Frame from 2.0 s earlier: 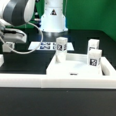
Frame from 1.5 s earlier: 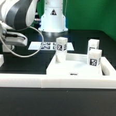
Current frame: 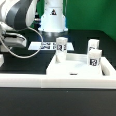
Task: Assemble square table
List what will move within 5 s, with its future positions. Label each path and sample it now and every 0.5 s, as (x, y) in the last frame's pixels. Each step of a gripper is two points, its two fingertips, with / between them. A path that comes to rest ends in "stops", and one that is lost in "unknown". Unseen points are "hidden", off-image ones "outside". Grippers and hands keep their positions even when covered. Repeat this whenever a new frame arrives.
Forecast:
white table leg: (7, 46) (9, 32) (8, 22) (5, 16) (11, 18) (37, 12) (38, 13) (57, 26) (60, 35) (57, 45) (56, 49)
gripper: (2, 45)/(9, 46) (6, 27)/(13, 27) (5, 25)/(13, 26) (1, 15)/(10, 15) (4, 15)/(13, 16) (31, 4)/(42, 5) (30, 6)/(41, 6) (57, 24)/(67, 23) (57, 25)/(67, 25) (50, 40)/(59, 41) (51, 44)/(61, 45)

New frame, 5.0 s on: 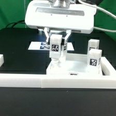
white table leg: (56, 49) (57, 52) (58, 56) (56, 57) (54, 57) (53, 57) (53, 57) (53, 57) (53, 57) (54, 57) (55, 58)
white square tabletop with legs: (75, 66) (75, 65) (75, 65) (73, 65) (72, 65) stops
gripper: (51, 44)/(61, 45) (51, 48)/(61, 49) (54, 50)/(64, 51) (51, 52)/(60, 54) (47, 52)/(64, 55) (45, 52)/(66, 55) (44, 52)/(65, 55) (46, 46)/(68, 47) (44, 51)/(66, 52) (49, 52)/(62, 53) (51, 52)/(59, 53)

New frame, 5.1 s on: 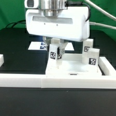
white table leg: (55, 58) (58, 59) (60, 59) (62, 59) (63, 59) (63, 59) (63, 60) stops
white square tabletop with legs: (72, 65) (74, 66) (78, 66) (80, 66) stops
gripper: (51, 52)/(59, 54) (52, 55)/(55, 57) (61, 55)/(60, 57) (63, 54)/(61, 59) (60, 54)/(69, 60) (57, 55)/(78, 58) (60, 56)/(73, 58) (62, 56)/(70, 58) (65, 56)/(66, 60) (64, 56)/(66, 61) (57, 56)/(72, 60)

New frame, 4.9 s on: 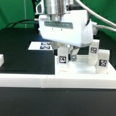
gripper: (58, 56)/(71, 60) (59, 58)/(81, 58) (61, 58)/(71, 59) (63, 58)/(70, 60) (66, 58)/(66, 62) (63, 57)/(68, 62) (59, 57)/(72, 62) (54, 59)/(76, 60) (60, 59)/(69, 60) (62, 59)/(67, 62) (64, 60)/(62, 63)

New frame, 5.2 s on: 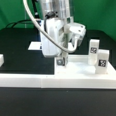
gripper: (64, 60)/(62, 63) (60, 57)/(69, 62) (54, 58)/(74, 60) (57, 59)/(70, 60) (60, 58)/(67, 60) (64, 58)/(62, 62) (65, 57)/(59, 64) (61, 58)/(65, 64) (58, 59)/(77, 61) (60, 59)/(70, 61) (62, 59)/(67, 62)

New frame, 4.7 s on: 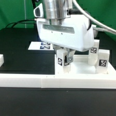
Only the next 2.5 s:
gripper: (61, 59)/(68, 61) (63, 59)/(66, 62) (66, 59)/(63, 63) (66, 59)/(61, 63) (67, 58)/(59, 63) (70, 53)/(59, 61)

